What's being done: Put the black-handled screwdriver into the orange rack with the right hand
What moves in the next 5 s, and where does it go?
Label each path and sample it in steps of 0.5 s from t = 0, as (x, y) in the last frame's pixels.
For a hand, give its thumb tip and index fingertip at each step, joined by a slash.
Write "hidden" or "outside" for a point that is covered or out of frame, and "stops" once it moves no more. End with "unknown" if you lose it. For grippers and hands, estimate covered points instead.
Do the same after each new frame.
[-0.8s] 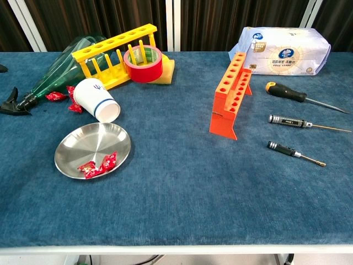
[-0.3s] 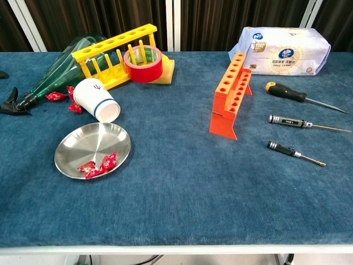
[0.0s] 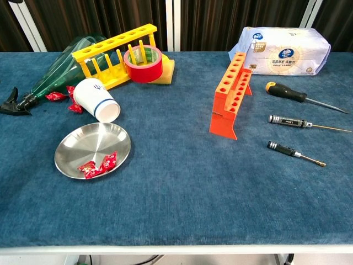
small black-handled screwdriver: (292, 152) (292, 152) (292, 152) (292, 152) (292, 153) (292, 154) (293, 157) (294, 157) (294, 157) (295, 158) (297, 136)
right robot hand: outside (344, 145)/(325, 121) (329, 152)/(314, 131) (308, 158)/(295, 139) (296, 159)/(284, 142) (286, 161)/(276, 147) (282, 160)/(276, 153) (284, 162)/(276, 155) (284, 164)/(277, 156) (283, 164)/(278, 157) (285, 141)/(281, 132)

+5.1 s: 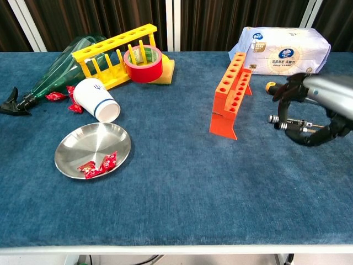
small black-handled screwdriver: (298, 128) (287, 54) (256, 31) (234, 39) (228, 43) (231, 46) (232, 54) (231, 61) (230, 72) stops
right robot hand: (286, 132)/(282, 123) (282, 49)/(280, 38) (257, 18)/(250, 8) (234, 28)/(227, 19) (228, 32)/(222, 23) (230, 36)/(224, 26) (231, 42)/(225, 33) (230, 50)/(225, 39) (230, 53)/(225, 41) (242, 31)/(235, 14) (298, 8)/(293, 2)

